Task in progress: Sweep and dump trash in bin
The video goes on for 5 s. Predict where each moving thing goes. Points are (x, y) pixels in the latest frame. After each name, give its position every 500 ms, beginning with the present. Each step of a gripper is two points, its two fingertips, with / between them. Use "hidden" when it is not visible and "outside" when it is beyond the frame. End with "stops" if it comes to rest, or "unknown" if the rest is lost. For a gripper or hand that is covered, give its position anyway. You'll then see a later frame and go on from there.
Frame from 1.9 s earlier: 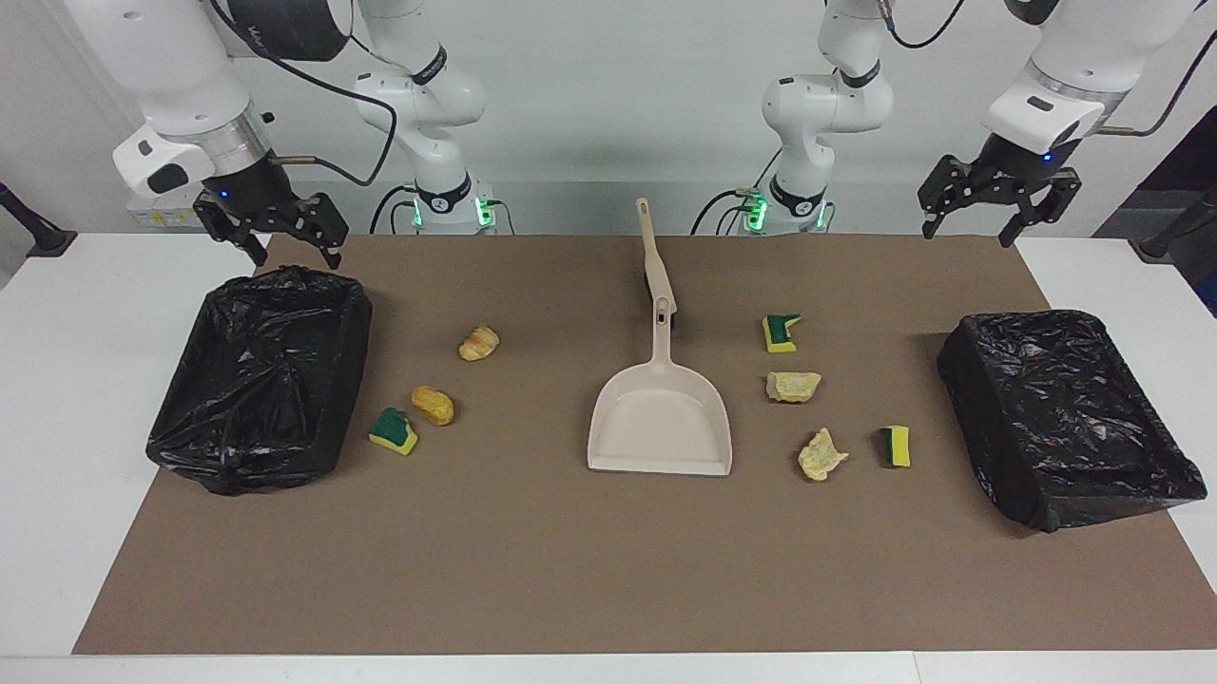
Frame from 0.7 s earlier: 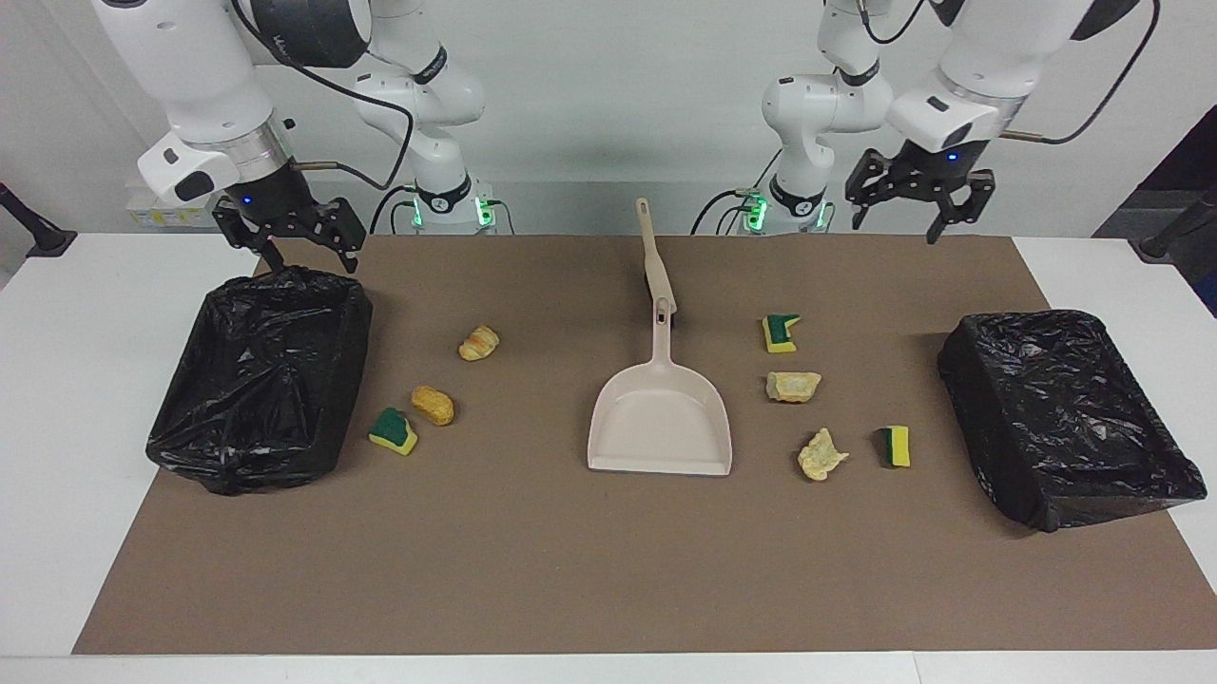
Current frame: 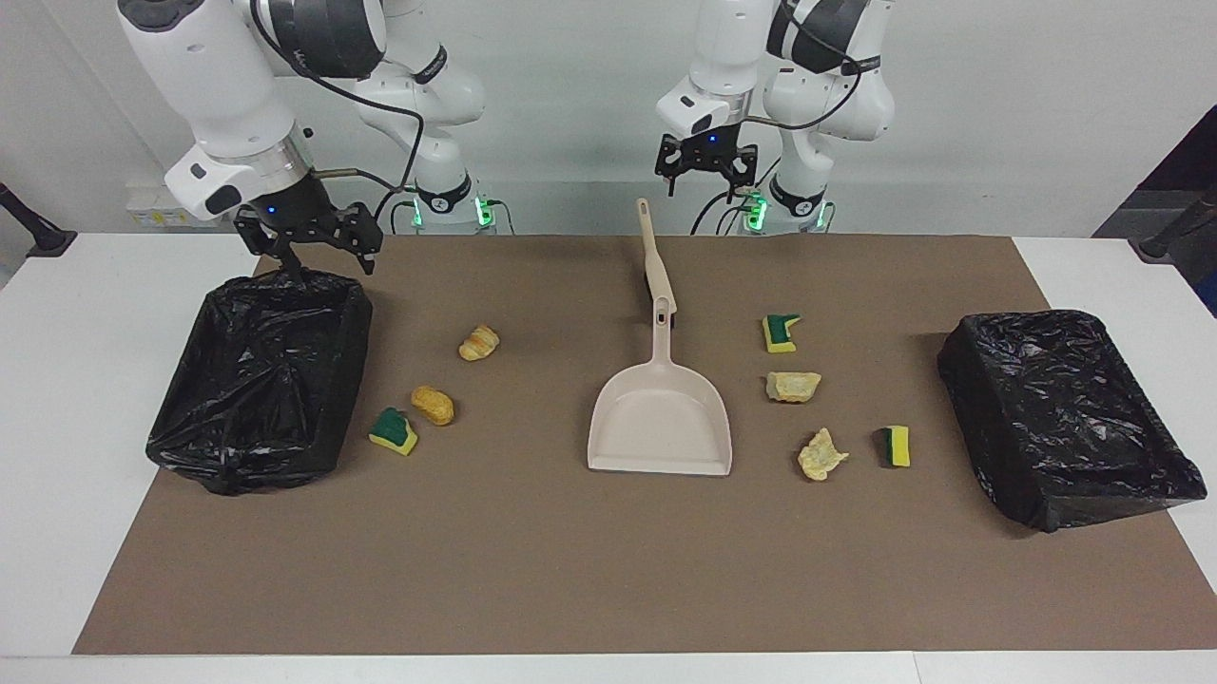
beige dustpan: (660, 408) (660, 408) (660, 408) (660, 408) (658, 408) (652, 407) (645, 408) (602, 418) (590, 409) (602, 384) (608, 363)
beige hand brush: (656, 262) (656, 262) (656, 262) hidden hidden hidden (750, 292) (844, 326) (925, 364) (969, 400) (979, 422)
robot's left gripper: (669, 195)/(722, 201) (642, 223)/(688, 230) (628, 234)/(672, 239) (628, 234)/(659, 237) (636, 237)/(649, 238) (667, 229)/(680, 230) (745, 246)/(759, 248) (839, 279)/(854, 281) (913, 307)/(929, 308) (957, 366)/(973, 366) (959, 378)/(975, 379)
robot's right gripper: (303, 274)/(371, 273) (424, 329)/(486, 325) (542, 336)/(600, 339) (618, 342)/(668, 354) (650, 334)/(693, 343) (651, 338)/(673, 343) (655, 336)/(673, 340) (599, 342)/(619, 343) (544, 342)/(562, 335) (527, 341)/(538, 327) (529, 349)/(534, 333)

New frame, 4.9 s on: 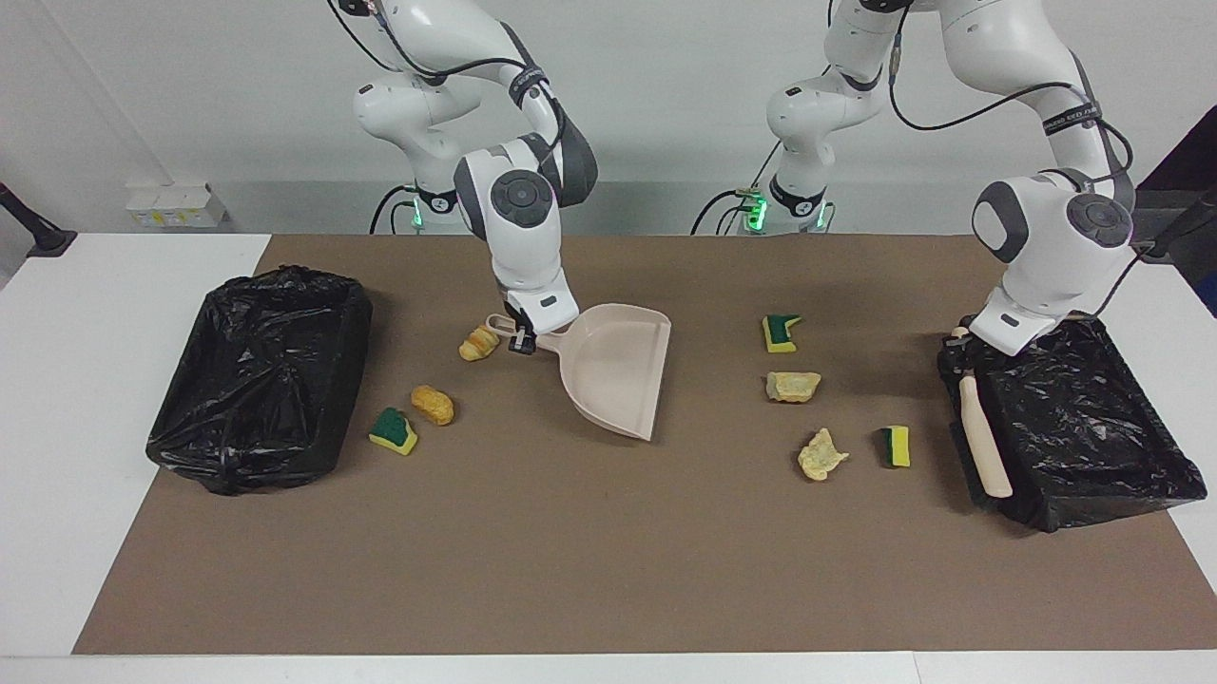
beige dustpan: (607, 365) (616, 355) stops
beige hand brush: (979, 422) (979, 422) (950, 427) (915, 425) (887, 424) (888, 424) (873, 420) (845, 414) (838, 412) (829, 410) (757, 381)
green and yellow sponge: (896, 447) (896, 447) (896, 447) (877, 443) (861, 441) (862, 441) (849, 436) (820, 429) (813, 427) (804, 425) (733, 398)
pale bread piece: (821, 454) (821, 454) (821, 454) (821, 454) (821, 454) (821, 454) (821, 454) (806, 454) (800, 455) (796, 457) (730, 443)
robot's left gripper: (958, 378)/(974, 379) (959, 379)/(975, 380) (931, 382)/(946, 382) (899, 379)/(914, 379) (869, 374)/(885, 374) (871, 374)/(886, 374) (864, 371)/(879, 371) (822, 365)/(837, 366) (825, 365)/(840, 366) (821, 364)/(836, 364) (748, 344)/(763, 344)
robot's right gripper: (530, 351)/(535, 335) (540, 350)/(543, 334) (550, 350)/(552, 335) stops

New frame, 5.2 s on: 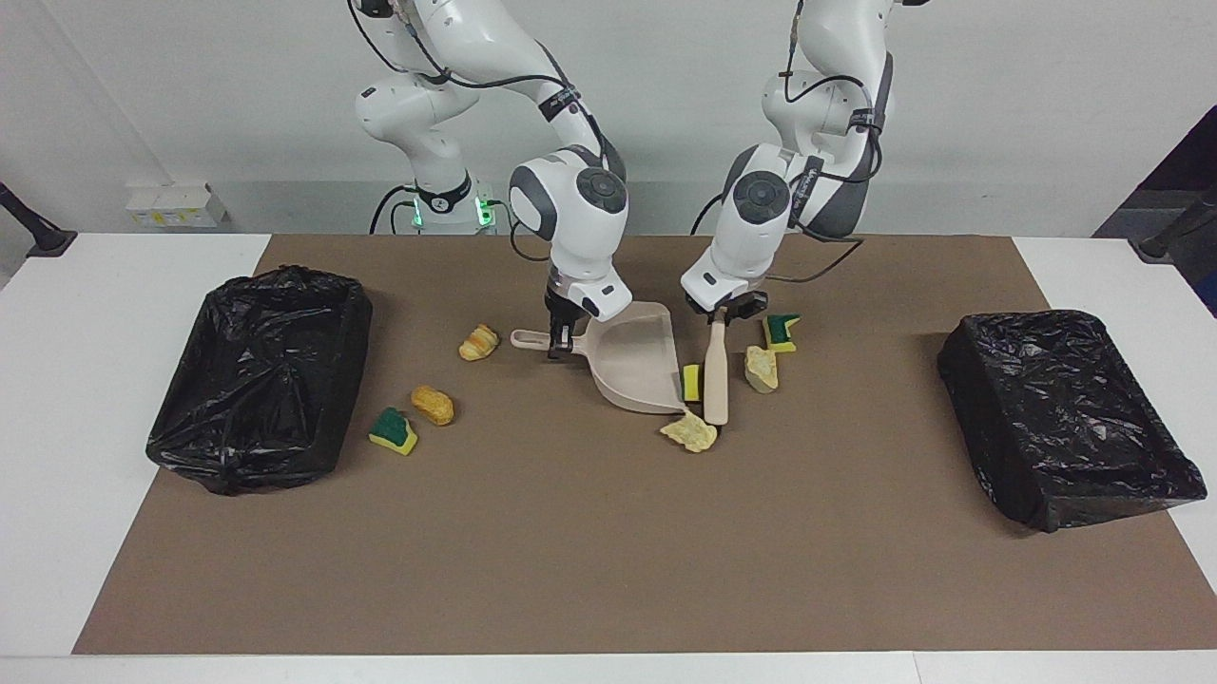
beige hand brush: (715, 363) (737, 332) (804, 312) (829, 310) (830, 308) (803, 322) (728, 339) (677, 330) (689, 342) (722, 405) (731, 433)
green and yellow sponge: (782, 332) (782, 332) (782, 332) (782, 332) (781, 333) (769, 335) (707, 339) (640, 328) (633, 319) stops
green and yellow sponge: (690, 382) (674, 367) (685, 369) (685, 369) (685, 369) (685, 369) (663, 362) (608, 345) stops
pale bread piece: (761, 369) (761, 369) (761, 369) (761, 369) (761, 369) (760, 369) (707, 375) (631, 370) stops
robot's left gripper: (710, 322)/(724, 324) (720, 280)/(735, 280) (789, 264)/(801, 260) (797, 266)/(810, 261) (799, 266)/(812, 262) (773, 284)/(785, 280) (706, 310)/(718, 308) (639, 283)/(652, 283) (684, 307)/(698, 307) (726, 372)/(740, 374) (730, 388)/(745, 391)

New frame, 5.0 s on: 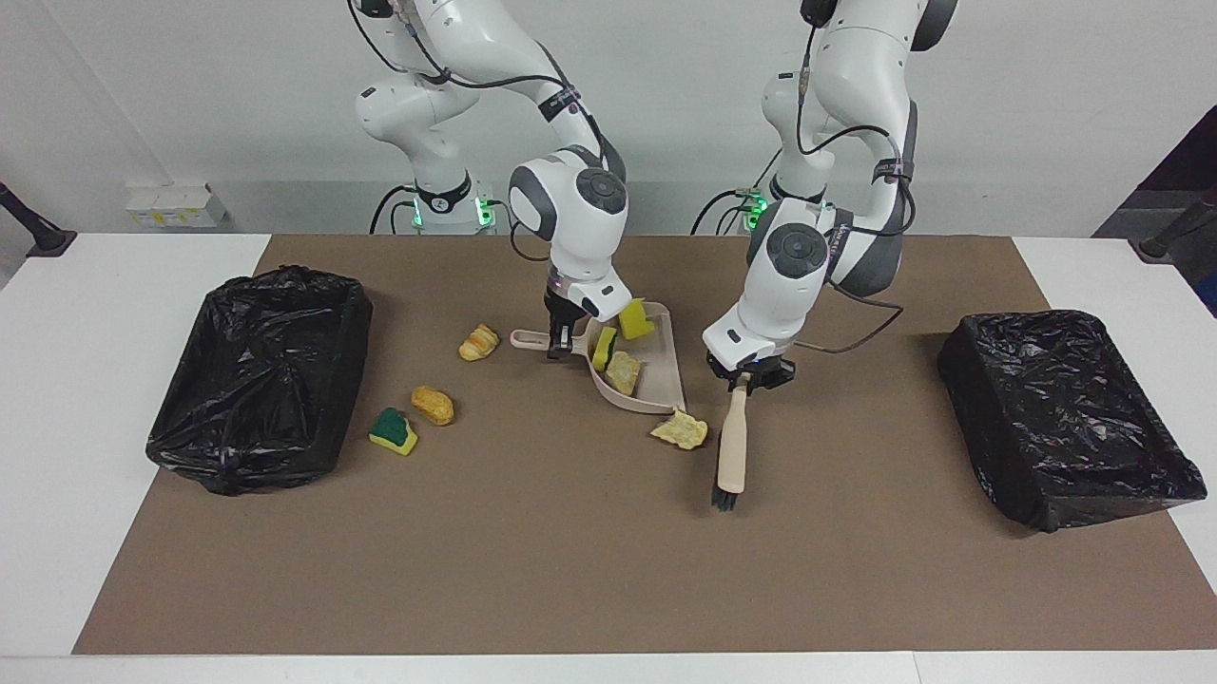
beige dustpan: (624, 353) (624, 353) (624, 353) (581, 370) (564, 387) (567, 397) (571, 397) (585, 393) (561, 390) (484, 384) (370, 379)
beige hand brush: (732, 435) (702, 383) (703, 322) (730, 373) (719, 400) (676, 391) (645, 352) (696, 328) (679, 290) (660, 266) (655, 265)
green and yellow sponge: (635, 319) (635, 319) (635, 319) (602, 332) (588, 348) (593, 359) (597, 355) (605, 352) (580, 345) (510, 339) (405, 335)
green and yellow sponge: (605, 348) (605, 348) (605, 348) (562, 357) (546, 373) (550, 386) (555, 382) (565, 384) (536, 380) (461, 374) (345, 364)
pale bread piece: (622, 372) (622, 372) (624, 372) (577, 386) (559, 403) (567, 414) (571, 412) (583, 412) (557, 409) (480, 404) (360, 398)
pale bread piece: (681, 431) (664, 426) (669, 426) (658, 441) (654, 447) (635, 429) (607, 395) (623, 391) (601, 386) (529, 383) (413, 383)
robot's left gripper: (731, 388)/(746, 392) (713, 333)/(726, 337) (721, 275)/(734, 279) (743, 326)/(757, 330) (736, 365)/(750, 369) (686, 347)/(699, 351) (658, 306)/(672, 310) (693, 280)/(708, 282) (687, 255)/(700, 254) (641, 228)/(653, 227) (639, 229)/(651, 229)
robot's right gripper: (553, 359)/(553, 344) (553, 359)/(553, 344) (553, 359)/(553, 344) (504, 362)/(508, 347) (485, 369)/(490, 354) (494, 385)/(498, 370) (499, 384)/(503, 369) (510, 390)/(512, 373) (498, 394)/(498, 377) (408, 386)/(412, 368) (275, 375)/(284, 357)

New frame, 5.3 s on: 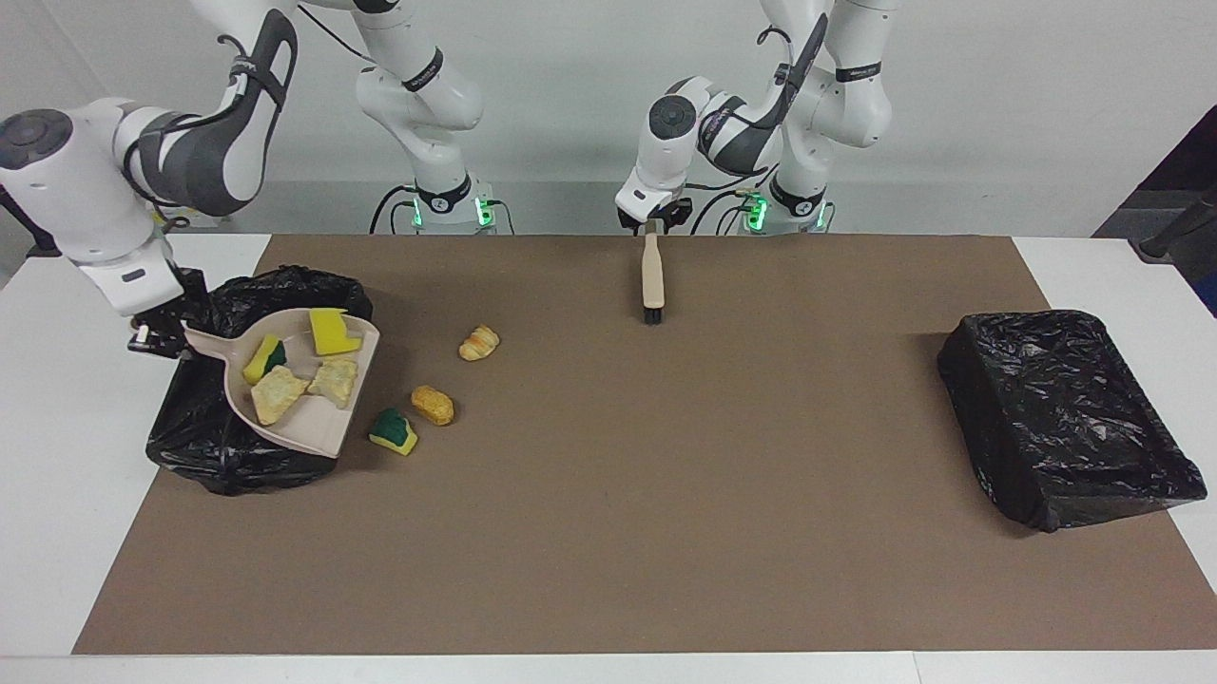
beige dustpan: (291, 376) (226, 345) (200, 323) (189, 311) (280, 355) (388, 385) (506, 410) (610, 423) (656, 431) stops
green and yellow sponge: (333, 332) (272, 305) (298, 304) (318, 310) hidden hidden (318, 310) stops
green and yellow sponge: (264, 357) (207, 330) (267, 336) (280, 352) hidden hidden (281, 353) stops
pale bread piece: (278, 393) (219, 365) (272, 382) (304, 395) hidden hidden (304, 395) stops
pale bread piece: (333, 382) (276, 353) (301, 348) (318, 348) hidden hidden (318, 348) stops
robot's left gripper: (634, 234)/(661, 233) (654, 263)/(700, 261) (764, 268)/(820, 273) (883, 247)/(947, 261) (927, 254)/(996, 268) stops
robot's right gripper: (189, 357)/(200, 339) (120, 332)/(131, 315) (92, 302)/(98, 282) (76, 281)/(85, 262) (184, 310)/(200, 294) (315, 323)/(335, 310) (458, 333)/(479, 326) (586, 347)/(605, 344) (643, 363)/(661, 362) (643, 364)/(664, 364) (634, 349)/(687, 349)

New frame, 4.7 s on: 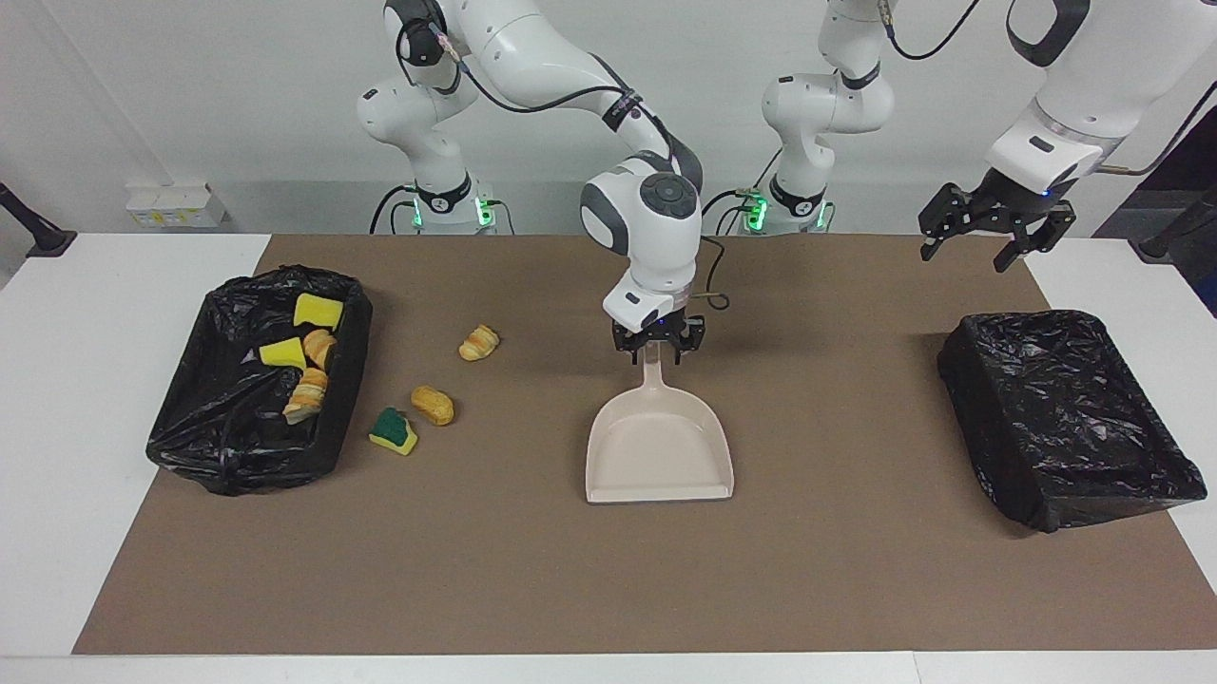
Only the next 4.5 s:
beige hand brush: hidden (652, 264) (652, 264) (652, 264) (652, 264) (652, 264) (654, 264) (598, 262) (495, 308) (399, 374)
robot's left gripper: (929, 256)/(997, 265) (924, 255)/(992, 265) (924, 255)/(992, 265) (924, 255)/(992, 265) (924, 254)/(991, 264) (924, 252)/(992, 262) (923, 252)/(991, 262) (909, 250)/(977, 262) (798, 251)/(860, 261) (641, 276)/(694, 282)
robot's right gripper: (637, 362)/(673, 362) (635, 334)/(688, 334) (626, 267)/(675, 269) (621, 229)/(665, 229) (626, 224)/(663, 224) (637, 230)/(657, 230) (651, 231)/(663, 231) (596, 213)/(609, 214) (501, 257)/(515, 260) (396, 327)/(412, 328)

